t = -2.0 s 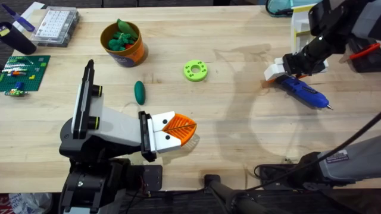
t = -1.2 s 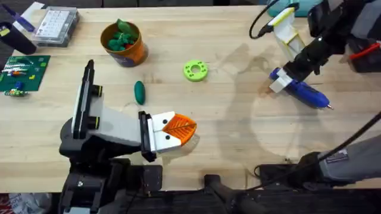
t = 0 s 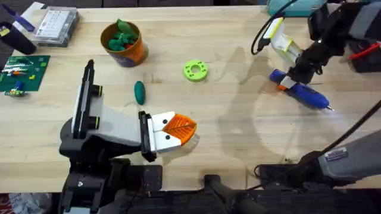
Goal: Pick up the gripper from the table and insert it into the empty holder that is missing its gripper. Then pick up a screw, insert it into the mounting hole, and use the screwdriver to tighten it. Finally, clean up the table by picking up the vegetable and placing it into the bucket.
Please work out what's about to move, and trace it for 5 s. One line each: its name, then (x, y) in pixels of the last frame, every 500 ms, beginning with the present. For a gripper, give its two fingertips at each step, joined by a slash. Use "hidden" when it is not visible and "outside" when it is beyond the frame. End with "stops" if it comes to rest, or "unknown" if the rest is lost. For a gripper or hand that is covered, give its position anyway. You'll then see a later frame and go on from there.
blue electric screwdriver: (301, 90) (301, 92) (307, 81) (296, 71) (267, 70) (244, 48) (244, 40) (206, 35) (157, 43) (138, 50) (136, 56)
robot's right gripper: (284, 84)/(284, 84) (285, 85)/(285, 85) (293, 71)/(293, 71) (285, 59)/(285, 59) (256, 56)/(256, 56) (229, 24)/(229, 23) (235, 11)/(235, 11) outside (132, 21)/(132, 20) (112, 47)/(112, 45) (120, 69)/(120, 67)

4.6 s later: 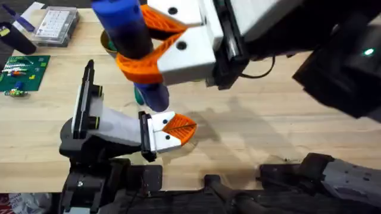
blue electric screwdriver: (136, 51) (137, 58) (137, 65) (138, 69) (137, 70) (131, 60) (123, 48) (122, 38) (142, 34) hidden hidden
robot's right gripper: (112, 49)/(112, 47) (120, 69)/(120, 68) (119, 69)/(119, 68) (118, 71)/(118, 70) (118, 72)/(118, 71) (119, 73)/(119, 72) (105, 59)/(105, 58) (77, 21)/(77, 19) (124, 22)/(124, 21) (174, 30)/(174, 30) (211, 50)/(211, 50)

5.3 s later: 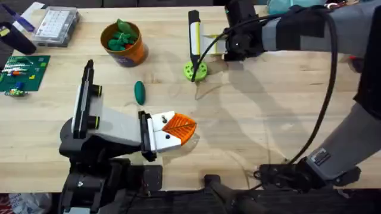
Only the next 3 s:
robot's right gripper: (224, 48)/(224, 47) (224, 54)/(225, 29) (227, 57)/(228, 32) stops

